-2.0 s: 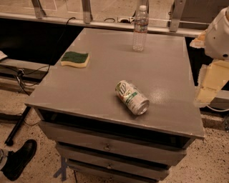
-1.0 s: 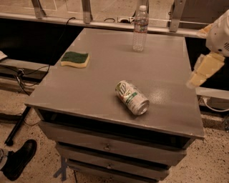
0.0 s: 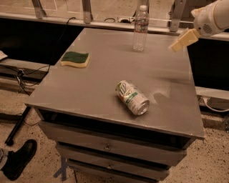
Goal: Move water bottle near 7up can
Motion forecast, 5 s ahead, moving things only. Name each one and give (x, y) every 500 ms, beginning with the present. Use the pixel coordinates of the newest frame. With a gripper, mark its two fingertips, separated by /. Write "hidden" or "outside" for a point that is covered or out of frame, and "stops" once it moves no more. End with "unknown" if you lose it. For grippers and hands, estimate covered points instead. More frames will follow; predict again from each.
clear plastic water bottle: (141, 29) (141, 29) (141, 29) (141, 29) (141, 29) (141, 29) (141, 29) (141, 29) (142, 28) (145, 25) (144, 26)
robot gripper: (171, 49)/(192, 13) (163, 46)/(186, 14) (157, 45)/(180, 15) (147, 40)/(173, 15) (138, 36)/(165, 16) (133, 33)/(157, 18) (127, 32)/(150, 19) (129, 30)/(146, 21) (136, 28)/(142, 22) (138, 24)/(144, 20) (137, 26)/(143, 21)

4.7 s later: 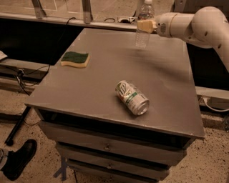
clear plastic water bottle: (145, 25) (144, 26) (147, 30) (153, 35) (159, 42) (163, 49) (160, 58) (154, 63) (151, 68) (140, 70) (113, 68)
robot gripper: (138, 24)/(144, 20) (137, 26)/(143, 21) (140, 30)/(146, 25) (145, 35)/(151, 29) (151, 42)/(157, 35) (154, 50)/(161, 42) (152, 58)/(159, 50) (146, 63)/(153, 55) (142, 68)/(150, 59) (140, 75)/(152, 61) (141, 85)/(164, 60)

